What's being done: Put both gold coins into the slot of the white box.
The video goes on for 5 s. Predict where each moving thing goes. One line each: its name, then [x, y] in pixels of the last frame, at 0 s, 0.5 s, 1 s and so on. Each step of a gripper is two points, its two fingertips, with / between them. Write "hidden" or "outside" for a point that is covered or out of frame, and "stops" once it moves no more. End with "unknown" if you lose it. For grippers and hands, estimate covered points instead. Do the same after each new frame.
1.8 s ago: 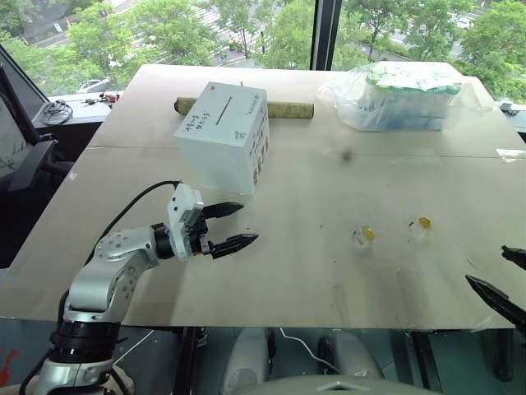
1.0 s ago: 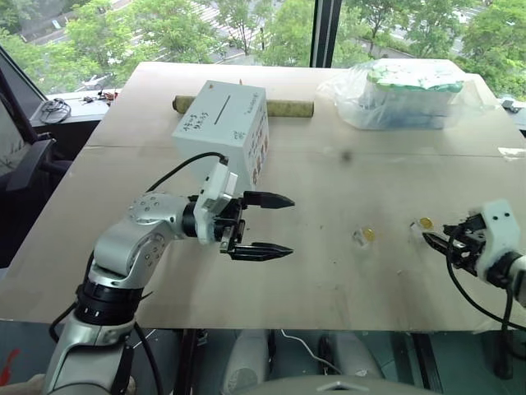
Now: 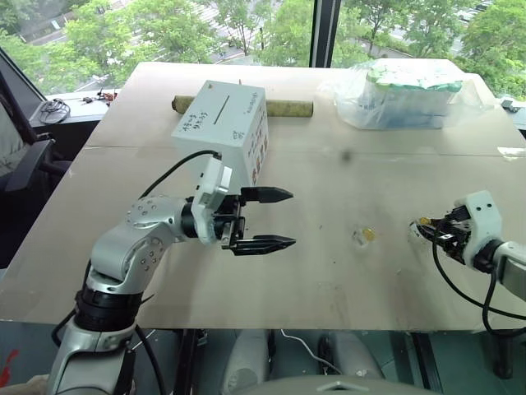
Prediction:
gold coin: [425, 223] [425, 219] [372, 191] [338, 190] [324, 193] [323, 193] [323, 193] [322, 194] [322, 194] [322, 196] [321, 199]
left gripper: [293, 196]/[297, 240] [295, 193]/[301, 234] [315, 169]/[320, 195] [323, 172]/[325, 188] [326, 182]/[324, 194] [324, 186]/[323, 194] [323, 186]/[323, 193] [326, 173]/[328, 193] [327, 172]/[328, 192] [324, 184]/[324, 194] [322, 191]/[321, 196]
right gripper: [426, 220]/[416, 225] [426, 217]/[421, 221] [374, 188]/[369, 194] [340, 185]/[336, 192] [327, 187]/[322, 197] [324, 188]/[317, 198] [324, 188]/[316, 198] [324, 189]/[318, 199] [325, 189]/[318, 199] [324, 190]/[316, 200] [322, 184]/[314, 208]

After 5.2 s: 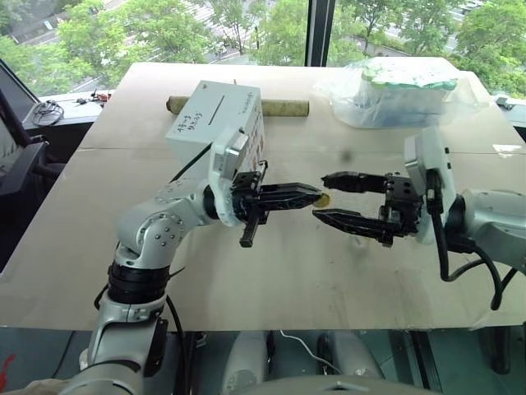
gold coin: hidden hidden [368, 234] [368, 234] [368, 234] [368, 234] [368, 234] [368, 234] [368, 234] [365, 232] [364, 209]
left gripper: [322, 192]/[321, 197] [254, 104]/[257, 106] [214, 69]/[219, 70] [216, 87]/[221, 88] [223, 99]/[228, 100] [218, 103]/[223, 104] [232, 107]/[244, 115] [271, 112]/[300, 141] [296, 202]/[300, 249] [286, 201]/[290, 247] [297, 184]/[307, 223]
right gripper: [321, 179]/[312, 212] [408, 124]/[391, 166] [464, 77]/[447, 123] [442, 78]/[427, 123] [438, 91]/[423, 134] [437, 95]/[421, 138] [427, 117]/[411, 156] [405, 166]/[385, 198] [376, 225]/[360, 238] [369, 227]/[362, 234] [367, 205]/[362, 210]

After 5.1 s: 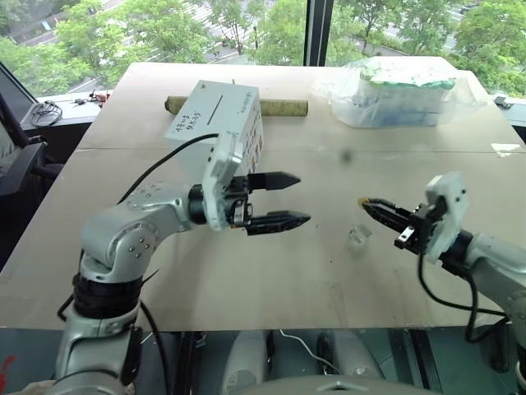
gold coin: [364, 203] [334, 179] [325, 171] [325, 162] [280, 88] [219, 82] [219, 105] hidden hidden hidden hidden
left gripper: [301, 180]/[311, 216] [324, 169]/[330, 186] [323, 174]/[325, 180] [321, 167]/[324, 172] [277, 97]/[282, 100] [216, 86]/[220, 87] [216, 105]/[220, 106] [230, 113]/[243, 120] [246, 115]/[268, 130] [261, 117]/[294, 140] [275, 155]/[301, 180]
right gripper: [367, 199]/[362, 204] [337, 172]/[332, 180] [325, 164]/[321, 172] [336, 165]/[324, 196] [398, 137]/[381, 177] [438, 102]/[417, 147] [429, 118]/[410, 161] [431, 117]/[411, 159] [432, 117]/[412, 158] [433, 116]/[414, 156] [436, 111]/[415, 151]

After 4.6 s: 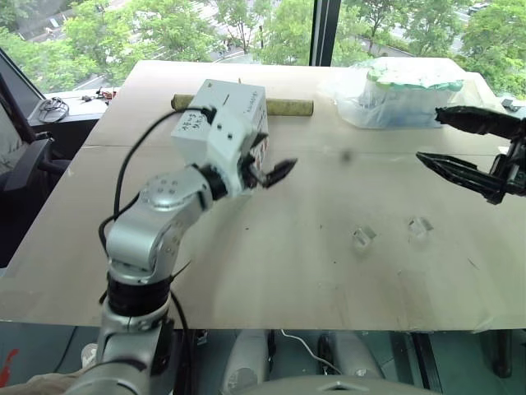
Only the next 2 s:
left gripper: [269, 134]/[298, 159] [276, 160]/[301, 186] [281, 181]/[302, 209] [276, 182]/[299, 210] [274, 182]/[297, 210]
right gripper: [436, 114]/[416, 154] [436, 111]/[415, 151] [436, 109]/[414, 148] [445, 115]/[422, 152] [450, 118]/[427, 155]

